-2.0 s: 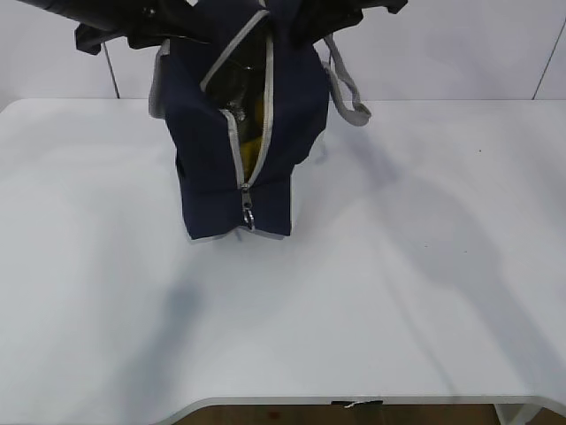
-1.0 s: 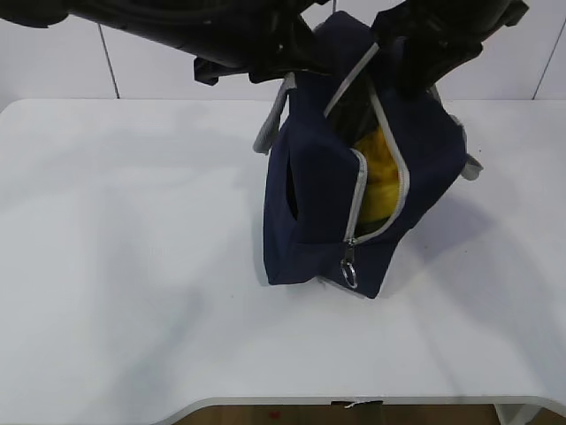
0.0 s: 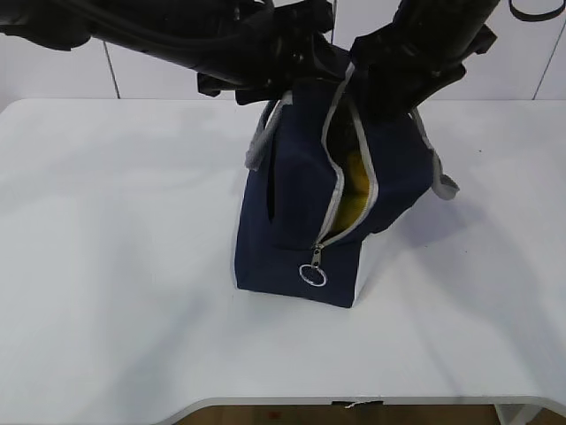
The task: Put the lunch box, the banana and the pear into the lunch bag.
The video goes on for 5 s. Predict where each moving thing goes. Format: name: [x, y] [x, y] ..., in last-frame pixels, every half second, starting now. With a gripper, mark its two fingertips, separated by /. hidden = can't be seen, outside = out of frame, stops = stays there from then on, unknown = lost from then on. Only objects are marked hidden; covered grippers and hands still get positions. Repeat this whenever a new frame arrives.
robot's left gripper: [311, 84]/[345, 66] [263, 30]/[297, 5] [188, 19]/[223, 4] [156, 45]/[191, 42] [154, 54]/[186, 54] stops
robot's right gripper: [370, 117]/[397, 111] [379, 41]/[415, 35] outside [479, 156]/[514, 142] [427, 263]/[455, 237] [371, 283]/[394, 254] [356, 329]/[377, 294] [324, 310]/[341, 279] [305, 292]/[320, 265] [304, 297]/[312, 282] [299, 283]/[305, 273]

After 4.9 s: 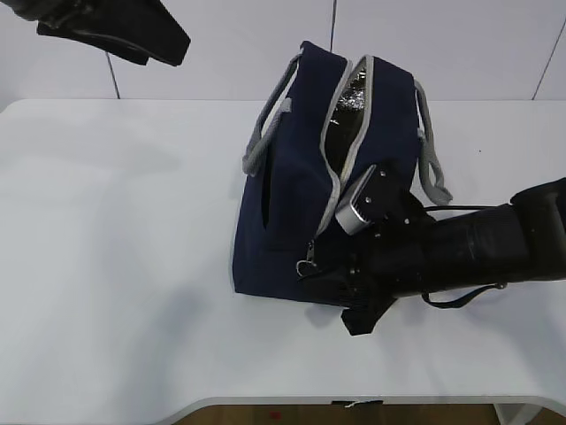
navy lunch bag: [325, 175] [325, 175] [324, 174] [325, 174] [323, 172] [315, 168] [310, 155] [308, 149] stops
yellow banana: hidden hidden [349, 184] [355, 184] [364, 185] hidden hidden hidden hidden hidden hidden
robot's left gripper: [154, 53]/[184, 54] [158, 52]/[188, 51] [158, 52]/[188, 51] [162, 50]/[192, 48] [164, 50]/[193, 47] [167, 49]/[197, 45] [171, 62]/[200, 60] [208, 88]/[236, 90] [239, 98]/[267, 102] [258, 113]/[276, 114] [267, 115]/[267, 115]
robot's right gripper: [299, 285]/[305, 274] [304, 279]/[305, 278] [318, 263]/[318, 263] [347, 279]/[347, 279] [344, 215]/[344, 215] [334, 107]/[334, 107] [323, 76]/[323, 75] [317, 57]/[317, 57] [317, 57]/[317, 56] [316, 56]/[316, 56] [323, 36]/[324, 36]

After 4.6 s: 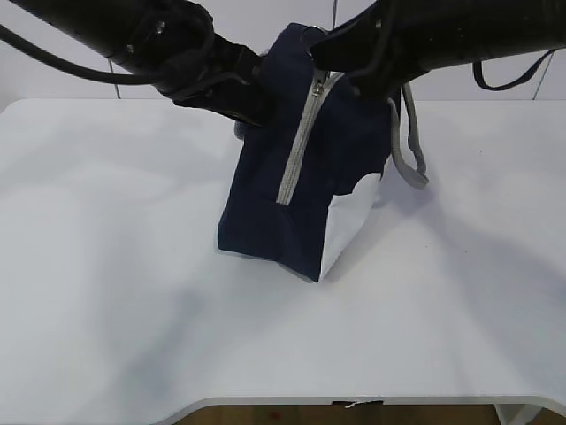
navy lunch bag: [308, 149] [306, 150] [304, 150] [299, 153] [294, 158] [289, 164] [287, 168] [284, 169] stops
robot's left gripper: [261, 113]/[273, 114] [267, 115]/[267, 115] [264, 124]/[264, 124] [258, 135]/[258, 135] [253, 145]/[253, 145] [240, 158]/[241, 158] [228, 153]/[229, 153] [224, 114]/[254, 123] [224, 6]/[261, 6] [254, 10]/[287, 8] [256, 44]/[286, 41]
robot's right gripper: [316, 53]/[317, 53] [325, 30]/[326, 30] [324, 10]/[325, 10] [314, 15]/[314, 14] [311, 10]/[311, 10] [317, 29]/[317, 29] [340, 43]/[340, 43] [335, 41]/[336, 41] stops

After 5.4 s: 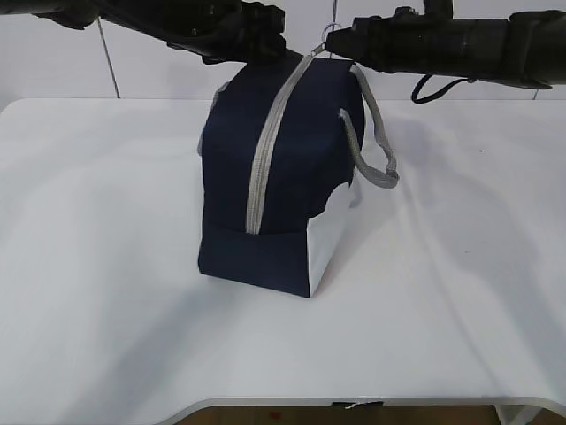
navy lunch bag: [279, 170] [275, 168] [279, 164] [275, 144] [271, 122] [276, 122] [280, 130] [282, 142] [280, 147] [278, 152] [278, 152]
robot's left gripper: [266, 53]/[286, 49] [277, 55]/[279, 55] [290, 43]/[291, 43] [301, 19]/[302, 19] outside outside outside [310, 19]/[312, 18] [285, 45]/[306, 42] [249, 58]/[274, 50] [113, 33]/[146, 37]
robot's right gripper: [333, 41]/[333, 42] [333, 41]/[333, 42] [334, 42]/[334, 42] [335, 42]/[335, 42] [330, 43]/[331, 43] [328, 31]/[333, 34] outside outside outside outside outside

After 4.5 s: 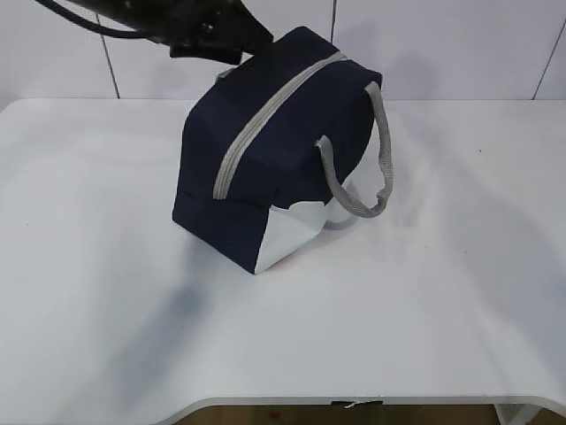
robot's left gripper: [245, 55]/[270, 48] [106, 33]/[139, 37] outside outside outside stops

